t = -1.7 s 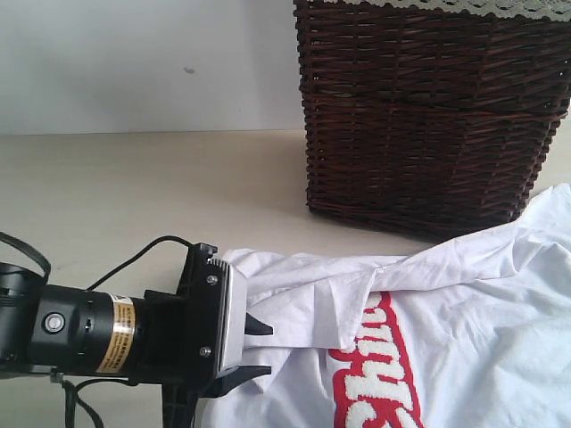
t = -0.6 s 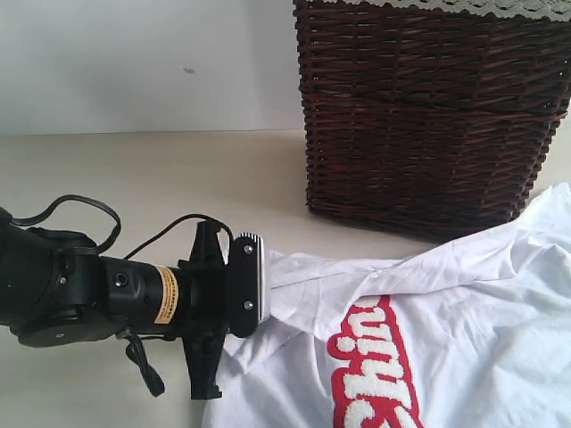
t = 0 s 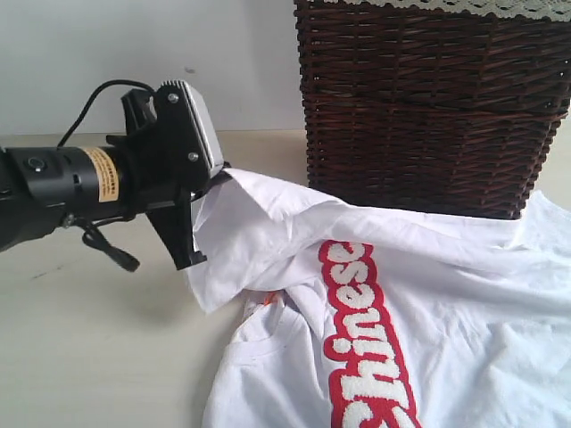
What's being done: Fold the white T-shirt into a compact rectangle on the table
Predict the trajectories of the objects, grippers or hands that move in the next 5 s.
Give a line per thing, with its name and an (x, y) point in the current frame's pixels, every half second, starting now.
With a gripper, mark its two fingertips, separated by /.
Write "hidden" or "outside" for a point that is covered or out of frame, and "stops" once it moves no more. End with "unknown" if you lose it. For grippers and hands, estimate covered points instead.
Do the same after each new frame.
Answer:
white T-shirt with red lettering: (393, 315) (393, 313) (394, 316) (398, 325) (398, 325) (398, 325) (398, 325) (398, 325) (397, 325) (389, 325) (368, 325)
robot's left gripper: (234, 171)/(235, 174) (289, 145)/(290, 148) (270, 112)/(282, 130) (214, 125)/(246, 146) (199, 230)/(199, 230) (159, 139)/(160, 139) (66, 271)/(66, 272) (213, 354)/(213, 355) (273, 332)/(273, 333) (253, 328)/(253, 329) (156, 351)/(156, 352)

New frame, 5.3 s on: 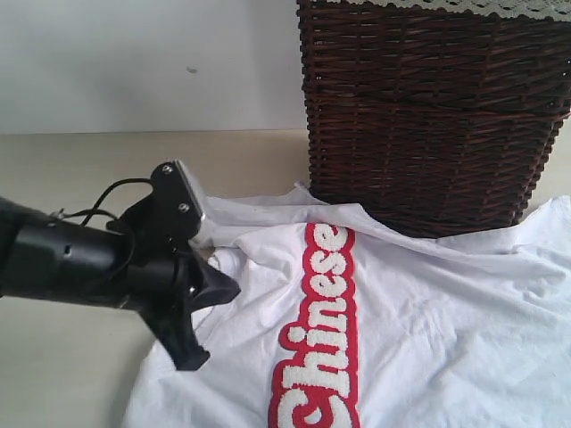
white T-shirt with red lettering: (368, 325) (368, 325) (346, 325) (330, 326) (328, 326) (325, 329) (323, 330) stops
robot's left gripper: (235, 298)/(235, 298) (242, 307)/(242, 308) (171, 339)/(171, 340) (198, 284)/(198, 285) (222, 330)/(222, 330) (208, 372)/(208, 373) (218, 340)/(218, 341) (213, 366)/(213, 367) (224, 256)/(224, 256) (195, 200)/(195, 200) (211, 225)/(212, 225)

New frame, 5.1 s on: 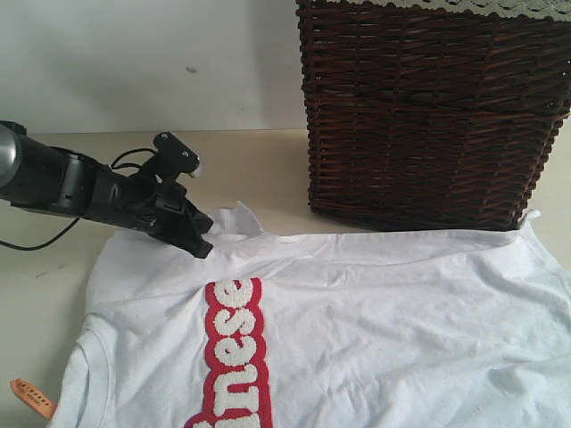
robot's left gripper: (211, 222)/(211, 222) (205, 207)/(206, 207) (229, 228)/(230, 229) (213, 197)/(213, 197) (195, 189)/(195, 190) (193, 216)/(194, 217) (191, 188)/(191, 189) (147, 113)/(147, 113) (106, 272)/(106, 272) (103, 344)/(103, 345) (215, 366)/(216, 367)

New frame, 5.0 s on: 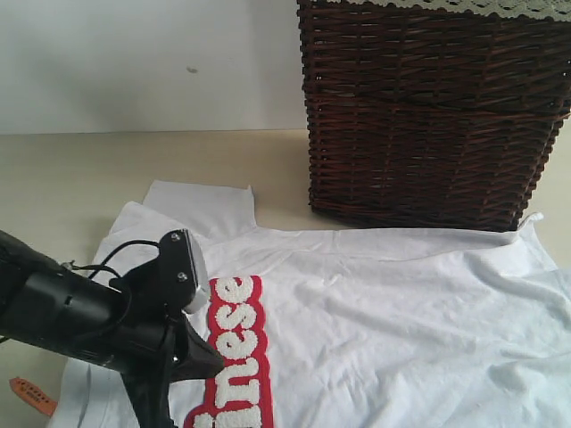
robot's left gripper: (218, 367)/(218, 367) (257, 377)/(257, 378) (143, 257)/(143, 257) (94, 354)/(94, 354) (78, 385)/(78, 386) (122, 406)/(122, 406) (109, 325)/(109, 325) (79, 375)/(79, 375) (101, 377)/(101, 377) (134, 402)/(135, 402) (124, 387)/(125, 387)

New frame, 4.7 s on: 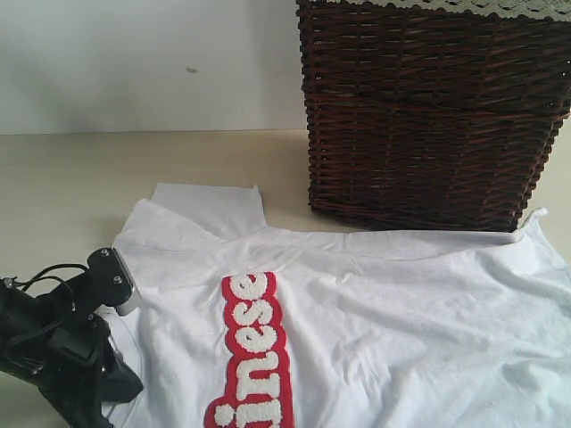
robot's left gripper: (133, 393)/(133, 393) (121, 379)/(121, 380) (111, 338)/(111, 339) (114, 312)/(75, 421) (112, 347)/outside (104, 327)/(65, 426) (105, 335)/(67, 426) (122, 331)/(88, 418) (117, 330)/(75, 416) (103, 348)/outside (87, 380)/(83, 389)

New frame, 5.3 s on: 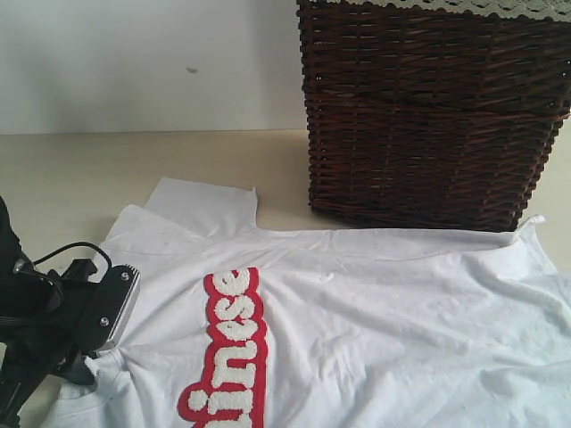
robot's right gripper: outside outside outside outside outside (535, 327)/(508, 237) outside/(561, 311) outside outside outside outside

